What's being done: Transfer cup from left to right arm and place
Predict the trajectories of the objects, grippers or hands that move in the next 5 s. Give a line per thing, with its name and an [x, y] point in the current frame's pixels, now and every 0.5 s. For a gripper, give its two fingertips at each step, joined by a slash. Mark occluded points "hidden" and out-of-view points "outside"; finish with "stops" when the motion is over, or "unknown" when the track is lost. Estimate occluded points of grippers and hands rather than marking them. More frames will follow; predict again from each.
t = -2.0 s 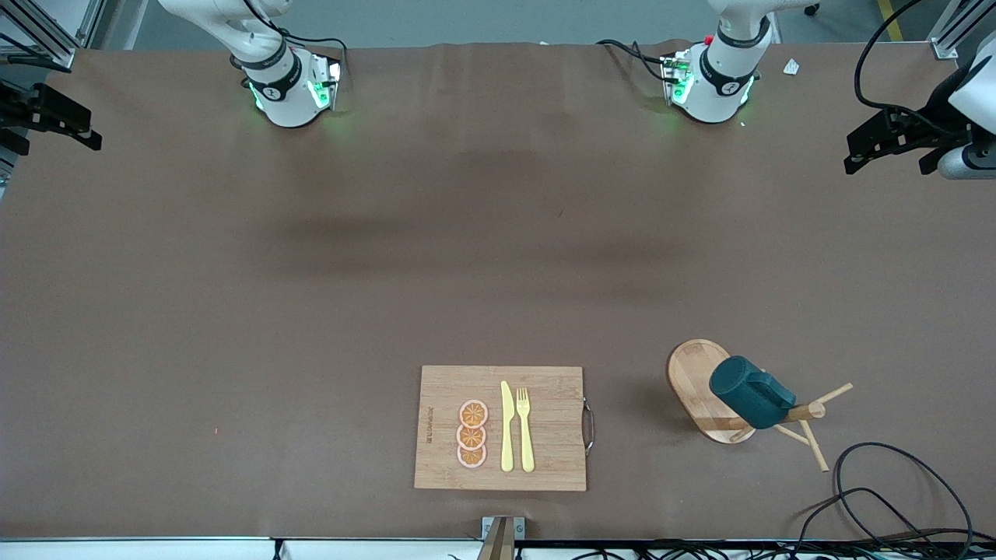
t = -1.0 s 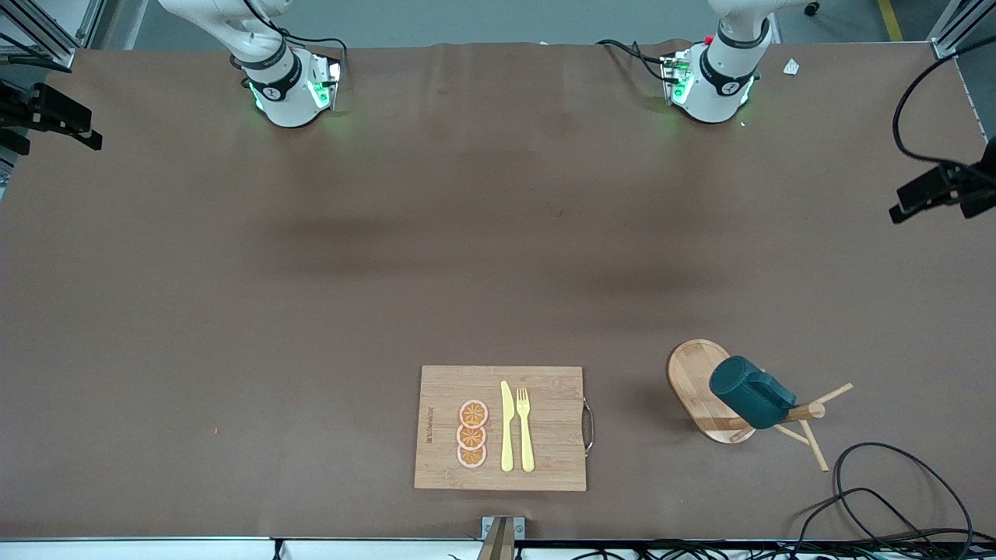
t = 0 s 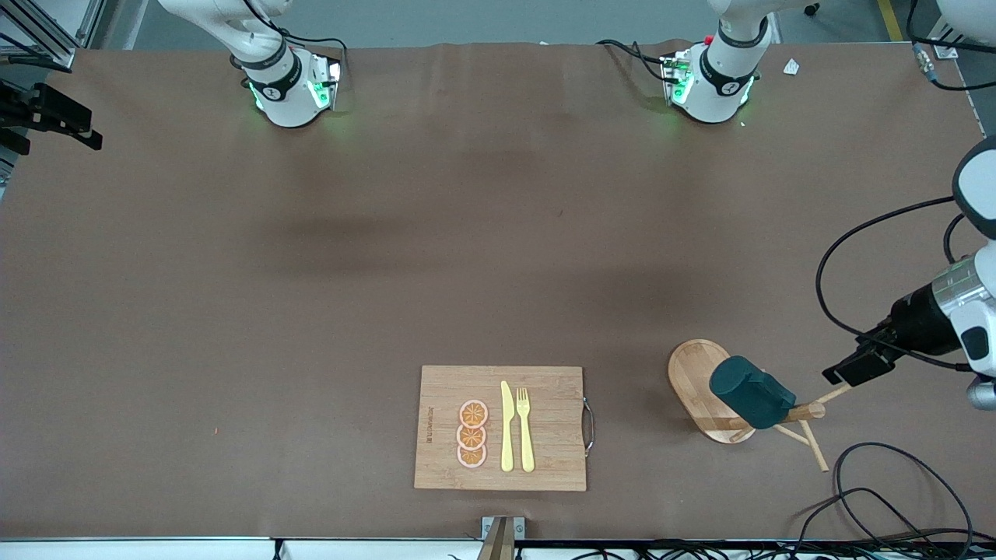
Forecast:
dark teal cup: [752, 392] [752, 392] [752, 392] [752, 392] [752, 392] [752, 392] [752, 392] [749, 395] [747, 397] [751, 394] [720, 378]
robot's left gripper: [831, 377]/[861, 345] [800, 408]/[819, 369] [770, 416]/[790, 377] [757, 416]/[775, 376] [751, 417]/[766, 374] [751, 417]/[764, 374] [749, 418]/[762, 374] [743, 418]/[754, 374] [742, 415]/[750, 378] [745, 415]/[754, 377] [740, 400]/[751, 361]

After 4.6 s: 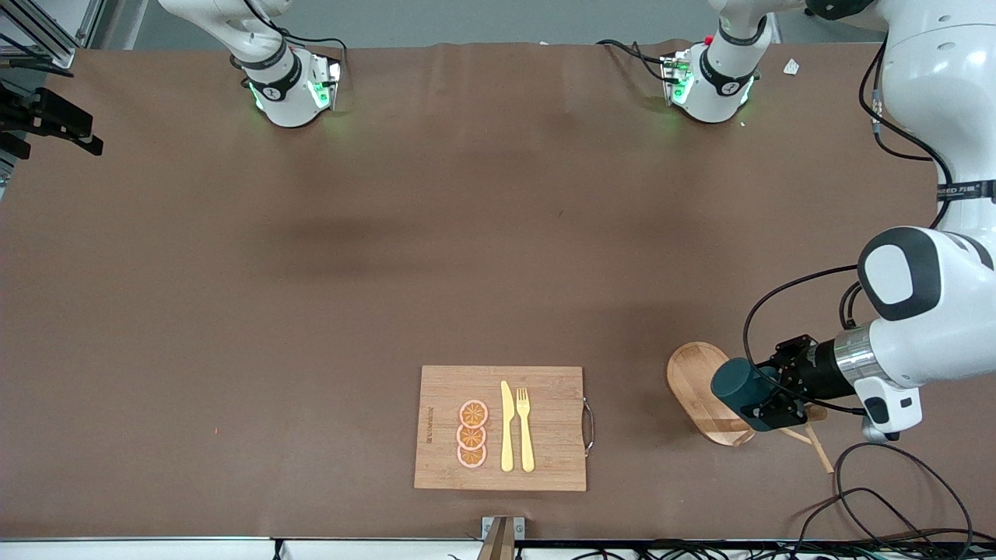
dark teal cup: [752, 394] [712, 374] [672, 355] [620, 338] [563, 323] [520, 309] [506, 298] [496, 290] [491, 285] stops
robot's left gripper: [746, 412]/[755, 374] [734, 396]/[746, 357] [676, 375]/[693, 338] [587, 348]/[618, 320] [525, 319]/[564, 301] [492, 308]/[531, 293] [481, 306]/[517, 291] [475, 284]/[507, 267] [473, 291]/[505, 277] [467, 290]/[500, 280] [462, 276]/[498, 264]
robot's right gripper: [31, 153]/[99, 149] [32, 152]/[100, 149] [32, 152]/[100, 149] [32, 152]/[100, 148] [32, 151]/[100, 147] [40, 161]/[106, 158] [57, 212]/[119, 211] [63, 237]/[120, 239] [130, 250]/[184, 256] [231, 258]/[280, 266] [305, 269]/[353, 270]

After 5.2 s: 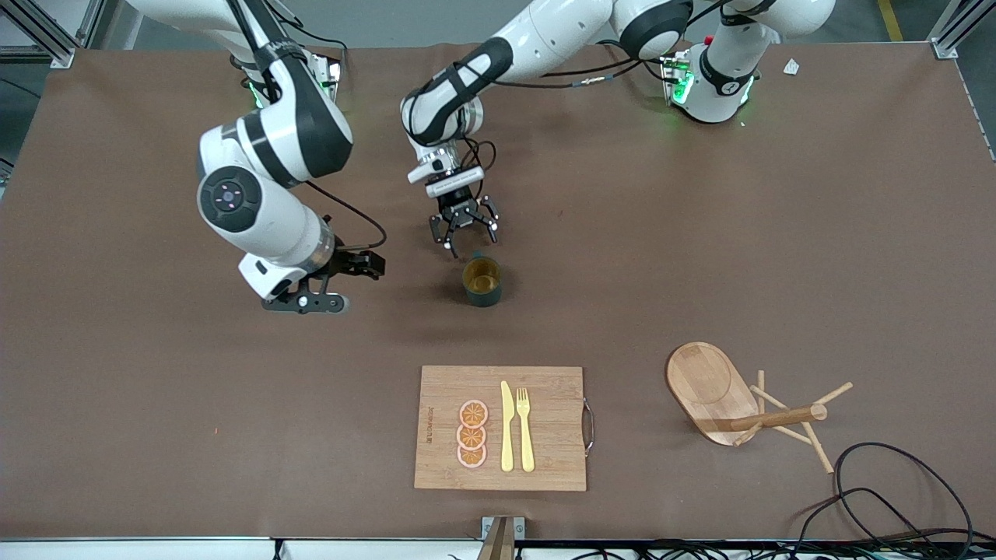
dark teal cup: [482, 282] [482, 282] [482, 282] [482, 282] [480, 281] [447, 285] [372, 291] [287, 291] [238, 290] stops
robot's left gripper: [458, 257]/[493, 242] [469, 216]/[500, 195] [502, 190]/[532, 166] [540, 179]/[570, 156] [563, 183]/[590, 156] [592, 192]/[619, 159] [623, 204]/[652, 166] [654, 225]/[686, 184] [703, 244]/[743, 203] [751, 250]/[807, 220] [796, 244]/[864, 225]
robot's right gripper: [327, 274]/[375, 274] [374, 283]/[420, 279] [426, 283]/[468, 275] [443, 283]/[482, 273] [458, 284]/[466, 282] [436, 293]/[438, 292] [348, 306]/[349, 304] [269, 305]/[270, 303] [216, 310]/[216, 308] stops

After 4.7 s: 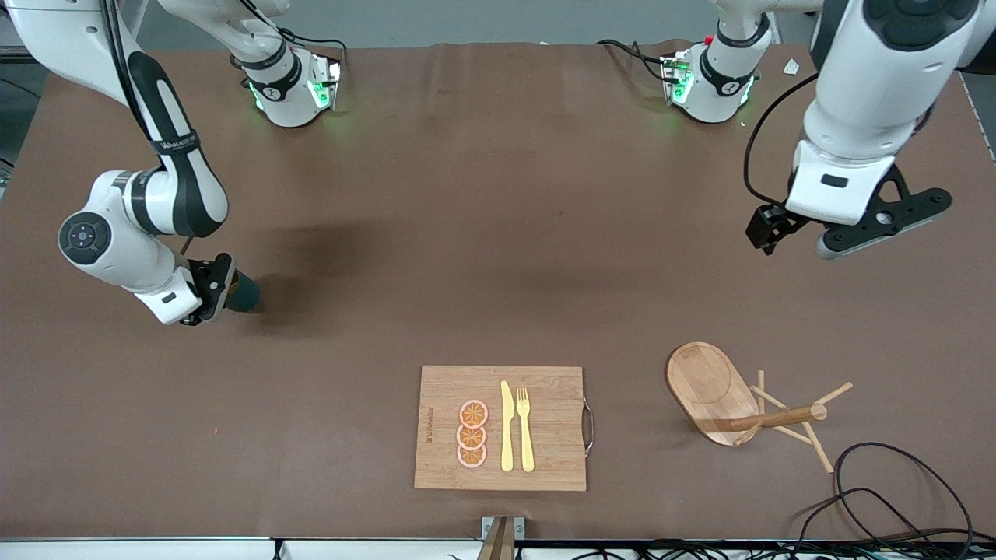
robot's left gripper: [766, 249]/[827, 224] [805, 244]/[874, 226] [822, 241]/[888, 230] [859, 210]/[929, 201] [852, 190]/[919, 182] [834, 178]/[900, 172] [834, 180]/[900, 174] [838, 183]/[904, 177] stops
robot's right gripper: [218, 305]/[219, 303] [214, 305]/[215, 302] [204, 313]/[212, 291] [188, 308]/[205, 268] [154, 286]/[191, 254] [107, 254]/[158, 242] [59, 228]/[118, 226] [33, 222]/[93, 223] [41, 206]/[101, 211] [43, 173]/[106, 176] [48, 152]/[110, 155]

